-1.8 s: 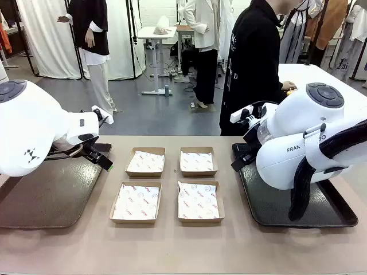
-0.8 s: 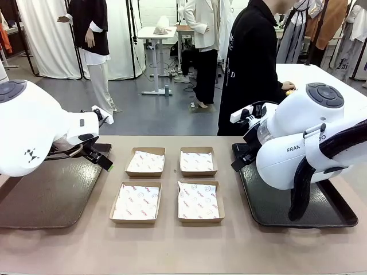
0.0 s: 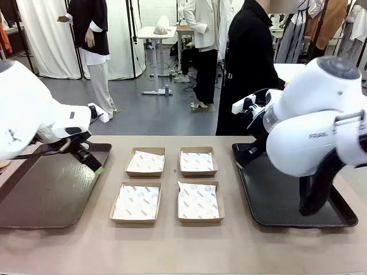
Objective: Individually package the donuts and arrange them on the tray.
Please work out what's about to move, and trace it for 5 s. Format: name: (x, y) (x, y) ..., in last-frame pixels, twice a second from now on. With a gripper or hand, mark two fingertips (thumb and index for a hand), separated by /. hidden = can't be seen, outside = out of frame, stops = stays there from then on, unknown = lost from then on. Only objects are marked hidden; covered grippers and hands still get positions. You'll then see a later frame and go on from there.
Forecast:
small black serving tray: hidden (295, 92) (286, 89) (275, 90) (244, 91) (210, 91) (184, 94) (177, 102) (173, 104) (165, 107) (167, 107)
red glazed donut: hidden (288, 90) (274, 87) (257, 85) (226, 83) (195, 82) (174, 84) (169, 91) (163, 91) (153, 95) (155, 95)
yellow sprinkled donut: hidden (284, 85) (279, 81) (272, 81) (245, 83) (216, 83) (197, 87) (194, 94) (191, 94) (182, 97) (183, 97)
pink and white drizzled donut: hidden hidden (296, 90) (275, 90) (240, 91) (201, 90) (173, 93) (164, 101) (158, 103) (150, 108) (152, 107)
chocolate sprinkled donut: hidden hidden hidden (287, 87) (259, 90) (224, 90) (198, 95) (193, 104) (190, 105) (183, 109) (185, 108)
hand on the left: outside outside (276, 91)/(274, 95) (251, 91)/(247, 94) (215, 89)/(210, 92) (178, 86)/(173, 90) (154, 87)/(148, 89) (146, 93)/(140, 95) (136, 95)/(130, 98) (126, 100)/(120, 103) (128, 100)/(122, 104)
hand on the right: outside (282, 80)/(288, 80) (286, 78)/(291, 79) (287, 82)/(294, 81) (263, 86)/(271, 86) (234, 88)/(242, 89) (215, 94)/(222, 97) (214, 102)/(221, 106) (216, 101)/(222, 105) (207, 104)/(214, 107) (208, 104)/(215, 107)
robot's left gripper: (98, 172)/(82, 158) (63, 175)/(50, 161) (69, 179)/(56, 165) (57, 157)/(54, 160) outside/(12, 154) outside outside stops
robot's right gripper: (260, 150)/(241, 165) (291, 158)/(270, 175) (292, 159)/(270, 174) (297, 156)/(285, 146) (326, 147)/(337, 122) (347, 159)/(359, 136) (348, 163)/(357, 140) stops

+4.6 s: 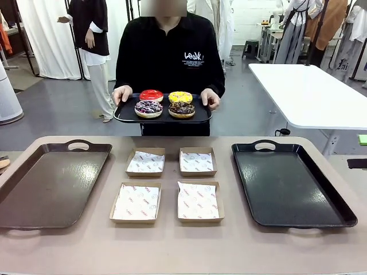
small black serving tray: (163, 108) (168, 107) (173, 105) (177, 104) (179, 104) (180, 105) (181, 105) stops
red glazed donut: (151, 96) (156, 95) (161, 94) (165, 93) (167, 93) (168, 94) (169, 94) stops
yellow sprinkled donut: (180, 98) (184, 97) (188, 96) (193, 95) (193, 95) (194, 96) stops
pink and white drizzled donut: (149, 109) (153, 107) (158, 105) (163, 104) (165, 104) (166, 105) (168, 105) stops
chocolate sprinkled donut: (182, 109) (186, 108) (190, 106) (194, 105) (195, 106) (196, 106) stops
hand on the left: (124, 101)/(118, 105) (129, 100)/(123, 104) (134, 99)/(128, 102) (139, 99)/(134, 101) (140, 99)/(135, 101) (142, 99)/(137, 102) (144, 100)/(138, 102) (145, 99)/(139, 102) stops
hand on the right: (205, 105)/(212, 108) (209, 104)/(216, 107) (213, 103)/(219, 107) (217, 102)/(223, 106) (217, 103)/(223, 107) stops
robot's left gripper: outside outside outside (55, 94)/(44, 116) (107, 117)/(85, 126) (125, 152)/(102, 151) (131, 156)/(108, 154) (130, 156)/(108, 154) (133, 159)/(110, 157) (142, 156)/(119, 158) (136, 160)/(127, 160)

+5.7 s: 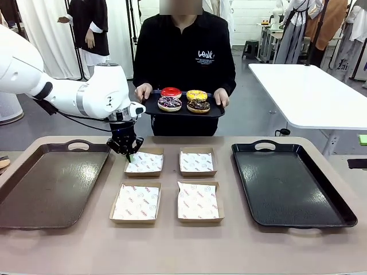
small black serving tray: (183, 104) (183, 104) (184, 104) (184, 105) (184, 105) (185, 106) (188, 106) (189, 106) (186, 107) (182, 108) (177, 108)
red glazed donut: (171, 93) (171, 93) (172, 93) (172, 93) (170, 92) (163, 89) (152, 105) (142, 123) (144, 124) (129, 123) (109, 121)
yellow sprinkled donut: (197, 96) (197, 96) (197, 95) (198, 95) (197, 96) (198, 97) (200, 97) (200, 97) (197, 98) (194, 99) (190, 101)
pink and white drizzled donut: (170, 104) (170, 104) (171, 105) (171, 106) (171, 107) (172, 107) (176, 108) (177, 108) (173, 109) (169, 109) (164, 109)
paper-lined cardboard box: (144, 162) (144, 160) (142, 143) (140, 126) (140, 123) (140, 123) (140, 125) (140, 127) (140, 126) (124, 124) (103, 122)
hand on the left: (146, 98)/(141, 101) (146, 98)/(141, 100) (148, 95)/(141, 100) (155, 93)/(154, 99) (165, 95)/(180, 95) (157, 90)/(175, 91) (140, 105)/(164, 107) (127, 119)/(155, 125) (141, 104)/(143, 112) (141, 103)/(138, 109) (137, 104)/(133, 108)
robot's left gripper: (131, 161)/(128, 161) (130, 159)/(130, 159) (124, 135)/(123, 135) (123, 118)/(123, 118) (123, 118)/(123, 118) (123, 118)/(123, 118) (123, 118)/(123, 118) (123, 118)/(123, 118) (123, 118)/(123, 118) (119, 116)/(118, 116) (87, 111)/(87, 111)
robot's right gripper: (349, 163)/(359, 141) (349, 163)/(359, 141) (349, 163)/(359, 141) (349, 163)/(359, 141) (349, 163)/(359, 141) (349, 163)/(359, 141) (349, 163)/(359, 141) (349, 163)/(359, 141) (349, 163)/(359, 141) (338, 154)/(343, 131) (297, 109)/(282, 86)

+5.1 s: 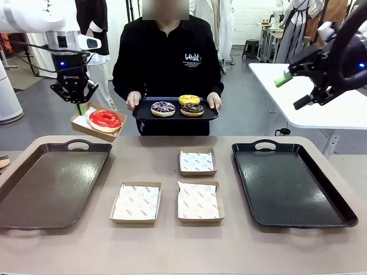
small black serving tray: (176, 108) (179, 107) (181, 105) (183, 103) (183, 103) (182, 103) stops
red glazed donut: (105, 121) (87, 131) (82, 135) (83, 136) (79, 138) (72, 142) (72, 142) (72, 142) (73, 144) (75, 149) (77, 152)
yellow sprinkled donut: (189, 101) (193, 98) (195, 96) (197, 95) (197, 95) (196, 95) stops
pink and white drizzled donut: (163, 109) (166, 107) (168, 105) (170, 103) (170, 103) (169, 103) stops
chocolate sprinkled donut: (192, 110) (195, 107) (197, 106) (198, 105) (198, 104) (197, 104) stops
paper-lined cardboard box: (99, 122) (80, 131) (75, 135) (76, 136) (73, 138) (65, 142) (65, 142) (65, 142) (66, 145) (68, 150) (71, 153)
hand on the left: (136, 105)/(132, 108) (139, 102)/(135, 105) (143, 100)/(139, 103) (144, 98)/(140, 101) (145, 97)/(141, 100) (143, 97)/(140, 100) stops
hand on the right: (212, 108)/(218, 109) (215, 105)/(221, 107) (218, 104)/(224, 106) (219, 103)/(224, 105) (219, 103)/(224, 105) (218, 103)/(223, 104) outside outside outside (216, 103)/(222, 105) outside
robot's left gripper: (82, 114)/(82, 114) (62, 124)/(62, 124) (58, 129)/(57, 129) (58, 128)/(58, 128) (57, 131)/(57, 131) (49, 136)/(49, 136) (50, 136)/(49, 136) (50, 136)/(49, 136) (50, 138)/(50, 138) (53, 143)/(52, 143) (55, 147)/(55, 147)
robot's right gripper: (294, 107)/(275, 87) (268, 127)/(244, 115) (257, 128)/(233, 118) (259, 128)/(235, 117) (256, 131)/(230, 125) (232, 137)/(208, 134) (225, 145)/(203, 144) (226, 146)/(203, 145) (227, 149)/(205, 148) (225, 157)/(203, 156) (222, 160)/(200, 159)

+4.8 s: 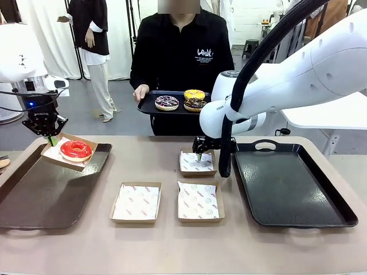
red glazed donut: (76, 151) (80, 154) (83, 155) (85, 156) stops
paper-lined cardboard box: (69, 152) (73, 155) (77, 156) (80, 157) (79, 158) stops
paper-lined cardboard box: (198, 162) (198, 162) (198, 162) (198, 162) (198, 162) (198, 162) (197, 162) (196, 162) (199, 151) (203, 136) (200, 125)
hand on the left: (142, 98)/(138, 101) (142, 99)/(138, 101) (142, 98)/(138, 101) (142, 98)/(138, 101) (142, 98)/(138, 101) (142, 97)/(138, 100) (141, 97)/(138, 100) (141, 97)/(137, 100) (142, 97)/(138, 100) (142, 97)/(138, 100) (174, 93)/(179, 87)
robot's left gripper: (54, 146)/(54, 146) (58, 149)/(58, 149) (62, 150)/(62, 150) (65, 151)/(65, 151) (65, 152)/(65, 152) (75, 151)/(56, 151) (77, 149)/(53, 149) (77, 149)/(53, 149) (75, 141)/(51, 143) (19, 113)/(2, 130) outside
robot's right gripper: (222, 160)/(200, 159) (222, 160)/(200, 159) (222, 160)/(200, 159) (222, 160)/(200, 159) (222, 160)/(200, 159) (215, 161)/(206, 161) (213, 162)/(207, 162) (210, 161)/(210, 161) (212, 154)/(212, 154) (221, 133)/(221, 133) (219, 122)/(218, 122)

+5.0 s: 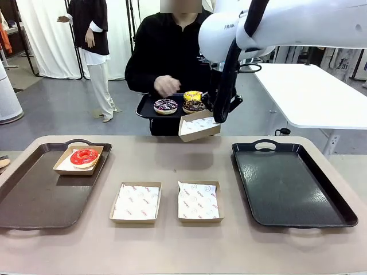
small black serving tray: (179, 105) (180, 107) (182, 107) (184, 107) (190, 107) (187, 108) (181, 109) (175, 111) (177, 110) (181, 108) (186, 105)
yellow sprinkled donut: (193, 96) (194, 97) (191, 82) (195, 105) (201, 118) (201, 121) (201, 121) (201, 121) (219, 122) (246, 127) (276, 140)
pink and white drizzled donut: (166, 107) (166, 108) (169, 108) (170, 108) (176, 110) (174, 110) (168, 111) (162, 112) (163, 110) (167, 108) (173, 105)
chocolate sprinkled donut: (194, 107) (195, 108) (197, 108) (199, 108) (204, 108) (202, 108) (196, 110) (191, 111) (193, 110) (197, 108) (201, 105)
paper-lined cardboard box: (200, 125) (202, 121) (203, 121) (203, 121) (203, 122) (203, 122) (203, 122) (203, 122) (223, 122) (252, 126) (283, 139)
hand on the left: (174, 93)/(179, 87) (190, 99)/(204, 100) (189, 87)/(203, 82) (201, 102)/(202, 108) (212, 110)/(208, 119) (190, 105)/(185, 112) (165, 107)/(160, 112) (139, 109)/(135, 113) (137, 108)/(133, 112) (141, 105)/(137, 109) (146, 103)/(142, 106)
hand on the right: outside outside outside outside outside outside outside (210, 107)/(216, 109) (213, 106)/(218, 108) (217, 104)/(223, 107) (222, 103)/(228, 105)
robot's left gripper: outside outside outside outside outside outside outside outside outside (2, 106)/outside (44, 145)/(14, 165)
robot's right gripper: (219, 122)/(218, 122) (222, 118)/(221, 118) (223, 118)/(222, 118) (222, 118)/(222, 118) (222, 118)/(222, 118) (222, 118)/(222, 118) (222, 118)/(222, 118) (222, 118)/(222, 118) (227, 114)/(226, 114) (274, 125)/(273, 125) (301, 137)/(301, 136)

